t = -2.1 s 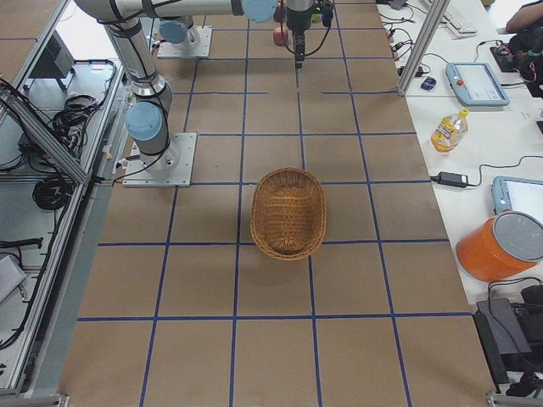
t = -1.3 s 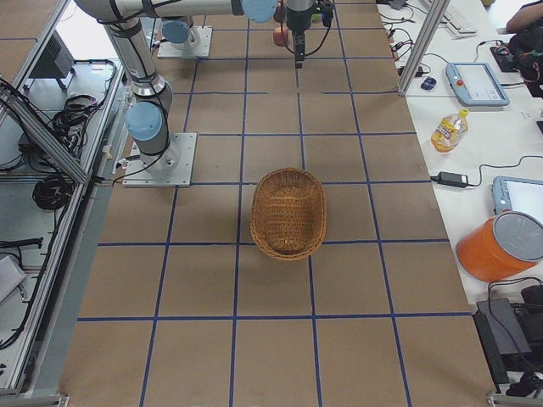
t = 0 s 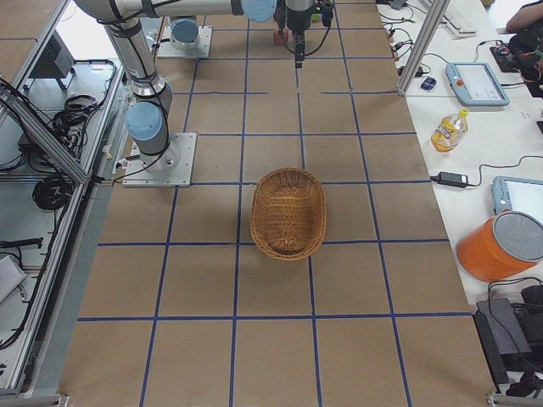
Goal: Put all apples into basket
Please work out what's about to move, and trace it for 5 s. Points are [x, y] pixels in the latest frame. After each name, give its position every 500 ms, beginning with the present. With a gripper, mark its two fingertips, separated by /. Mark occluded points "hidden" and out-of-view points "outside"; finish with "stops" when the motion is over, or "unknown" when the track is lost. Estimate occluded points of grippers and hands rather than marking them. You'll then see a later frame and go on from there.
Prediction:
red apple: [281, 36] [284, 39] [287, 42] [292, 57] [298, 79] [301, 83] [303, 87] [304, 89] [304, 89] [304, 89] [312, 93]
robot's left gripper: [280, 26]/[281, 35] [280, 32]/[281, 41] [284, 32]/[285, 40] [294, 55]/[296, 64] [300, 79]/[302, 87] [306, 77]/[309, 86] [311, 38]/[314, 47] [296, 2]/[297, 12] outside/[283, 4] outside/[281, 8] [280, 6]/[280, 14]
robot's right gripper: [297, 50]/[299, 67] [297, 50]/[299, 67] [297, 50]/[299, 67] [297, 50]/[299, 67] [297, 50]/[298, 67] [297, 50]/[298, 67] [300, 52]/[300, 70] [307, 58]/[307, 73] [306, 74]/[307, 88] [304, 85]/[305, 97] [311, 81]/[312, 93]

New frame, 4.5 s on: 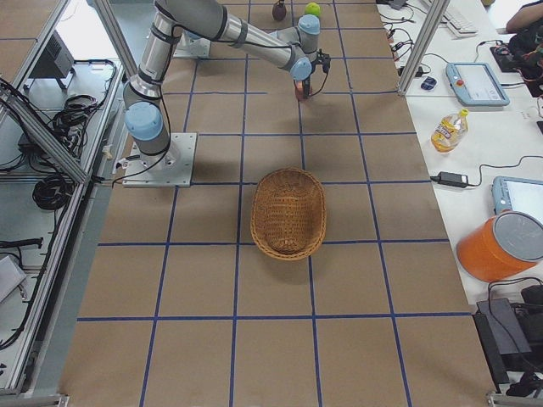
red apple: [304, 89] [313, 94] [315, 114] [300, 172] [294, 214] [295, 238] stops
dark purple apple: [279, 12] [279, 11] [281, 11] [288, 13] [293, 33] [297, 61] hidden hidden hidden [304, 86] [304, 86]
robot's left gripper: [281, 0]/[281, 8] [280, 7]/[280, 15] [280, 8]/[280, 16] [286, 6]/[287, 13] [297, 32]/[299, 40] [297, 62]/[301, 70] [300, 77]/[305, 84] [303, 74]/[308, 82] [310, 43]/[315, 49] [306, 2]/[310, 8] outside/[311, 2]
robot's right gripper: [304, 85]/[305, 98] [312, 81]/[313, 93] [322, 97]/[326, 110] [305, 158]/[310, 175] [294, 216]/[299, 236] [296, 220]/[303, 243] [298, 184]/[306, 208] [305, 121]/[309, 141] [307, 89]/[307, 107] [304, 70]/[302, 87] [303, 69]/[300, 84]

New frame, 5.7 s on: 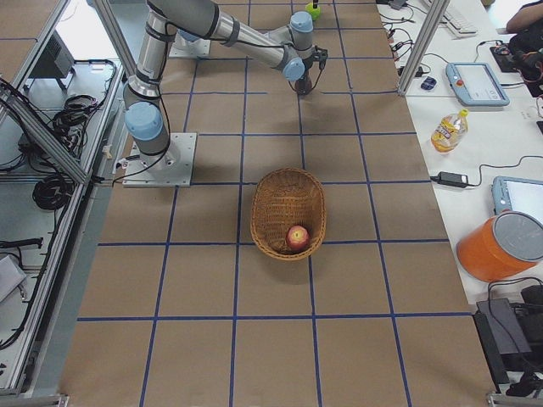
dark purple apple: [304, 86] [308, 94] [312, 102] [317, 110] [304, 157] [296, 190] [297, 199] [298, 208] [299, 214] stops
green apple: [312, 12] [314, 11] [315, 9] [317, 8] [316, 36] [314, 58] [311, 68] [308, 78] [306, 85] stops
robot's left gripper: [315, 0]/[315, 9] [314, 4]/[314, 13] [313, 8]/[313, 17] [318, 5]/[317, 13] [319, 27]/[320, 35] [313, 64]/[316, 73] [308, 79]/[311, 88] [308, 71]/[312, 83] [314, 40]/[318, 49] outside outside
robot's right gripper: [306, 78]/[303, 93] [306, 81]/[304, 94] [312, 77]/[311, 90] [318, 100]/[320, 115] [306, 151]/[312, 168] [292, 191]/[300, 210] [296, 202]/[305, 221] [298, 196]/[309, 217] [303, 165]/[313, 186] [314, 110]/[318, 129] [317, 79]/[318, 95]

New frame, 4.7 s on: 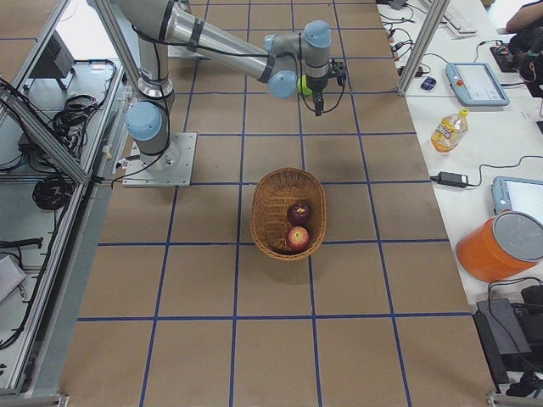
green apple: [306, 85] [306, 85] [306, 85] [306, 85] [306, 85] [307, 100] [307, 122] [308, 143] [300, 172] [297, 189] [300, 191]
robot's right gripper: [316, 95]/[319, 113] [316, 74]/[316, 89] [314, 73]/[313, 88] [311, 75]/[310, 89] [308, 79]/[308, 93] [310, 79]/[311, 91] [320, 92]/[322, 105] [310, 140]/[315, 155] [297, 176]/[303, 194] [300, 176]/[308, 195] [303, 139]/[310, 160]

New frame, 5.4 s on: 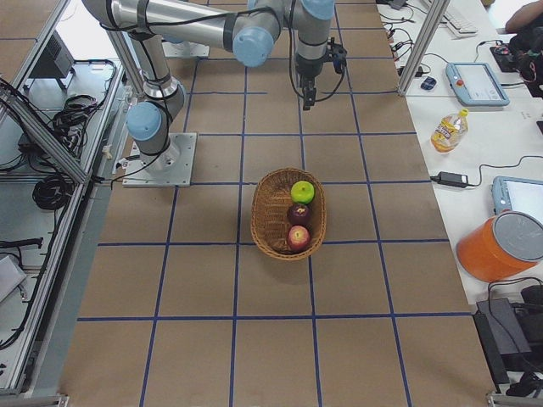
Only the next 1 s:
robot's right gripper: [303, 90]/[307, 111] [299, 51]/[299, 69] [299, 46]/[298, 63]

